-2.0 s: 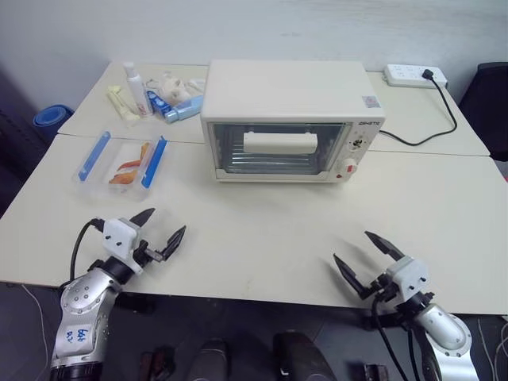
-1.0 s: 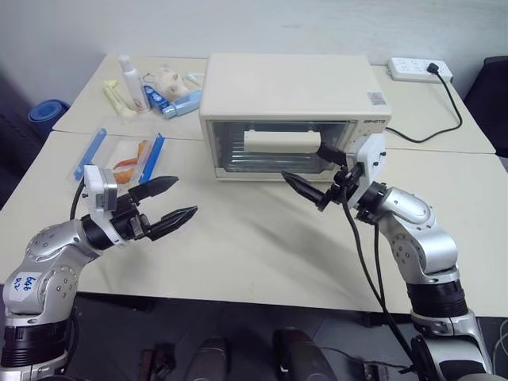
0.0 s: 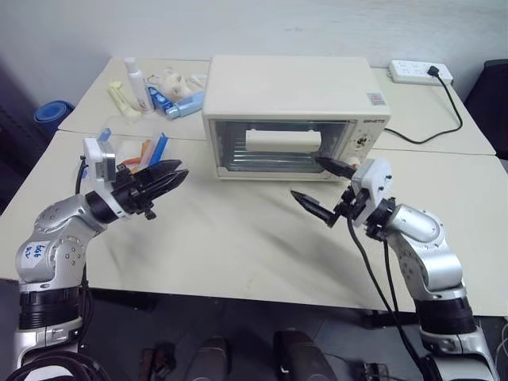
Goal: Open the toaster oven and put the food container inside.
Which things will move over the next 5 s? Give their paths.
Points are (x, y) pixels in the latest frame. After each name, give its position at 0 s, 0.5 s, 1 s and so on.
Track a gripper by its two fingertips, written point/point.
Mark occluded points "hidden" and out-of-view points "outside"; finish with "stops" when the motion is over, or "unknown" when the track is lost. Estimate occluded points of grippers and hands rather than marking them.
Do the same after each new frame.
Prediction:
clear food container with blue clips: (122, 161) (122, 161) (122, 161) (122, 161) (122, 161) (122, 161) (122, 161) (122, 161) (122, 161) (122, 161) (133, 156)
glass toaster oven door with white handle: (277, 148) (277, 148) (277, 148) (277, 148) (277, 148) (277, 153) (280, 174) (279, 187) (275, 209) (275, 209) (281, 210)
left gripper: (182, 161)/(189, 171) (184, 163)/(192, 176) (186, 166)/(196, 181) (182, 164)/(187, 170) (190, 156)/(193, 161) (186, 155)/(193, 165) (192, 145)/(194, 150) (234, 164)/(236, 167) (235, 209)/(236, 211) (145, 195)/(164, 207) (87, 212)/(90, 218)
right gripper: (314, 159)/(291, 190) (314, 155)/(288, 187) (314, 151)/(285, 183) (310, 179)/(290, 214) (314, 165)/(290, 198) (316, 152)/(290, 185) (315, 184)/(291, 221) (316, 204)/(299, 241) (403, 200)/(368, 234) (340, 187)/(315, 228) (305, 193)/(291, 241)

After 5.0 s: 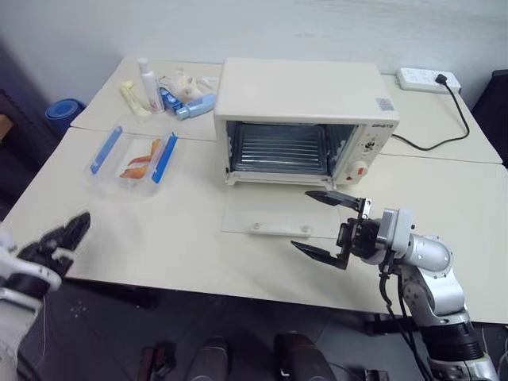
clear food container with blue clips: (133, 156) (133, 152) (124, 150) (115, 150) (110, 171) (197, 196) (260, 190) (263, 193) (275, 194) (275, 179) (280, 152)
left gripper: (87, 212)/(90, 218) (114, 171)/(110, 179) (107, 167)/(103, 175) (90, 168)/(88, 174) (68, 178)/(69, 183) (154, 188)/(152, 195) (209, 177)/(209, 187) (185, 184)/(192, 194) (200, 216)/(202, 224) (240, 206)/(240, 209) (240, 179)/(240, 182)
right gripper: (305, 193)/(291, 241) (303, 196)/(291, 243) (303, 200)/(291, 246) (303, 201)/(290, 246) (308, 205)/(294, 248) (336, 215)/(319, 254) (339, 214)/(319, 251) (329, 235)/(317, 262) (294, 263)/(294, 267) (295, 218)/(294, 221) (295, 179)/(294, 182)

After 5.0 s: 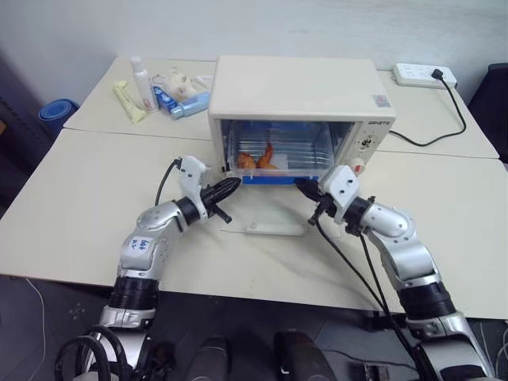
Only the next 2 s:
clear food container with blue clips: (280, 152) (281, 143) (278, 145) (275, 143) (276, 141)
glass toaster oven door with white handle: (278, 209) (278, 209) (278, 209) (276, 182) (279, 148)
left gripper: (240, 179)/(240, 182) (234, 169)/(236, 172) (179, 202)/(183, 240) (170, 187)/(177, 223) (160, 174)/(172, 203)
right gripper: (295, 179)/(294, 182) (286, 180)/(285, 183) (352, 231)/(352, 233) (347, 188)/(346, 191) (346, 132)/(343, 136)

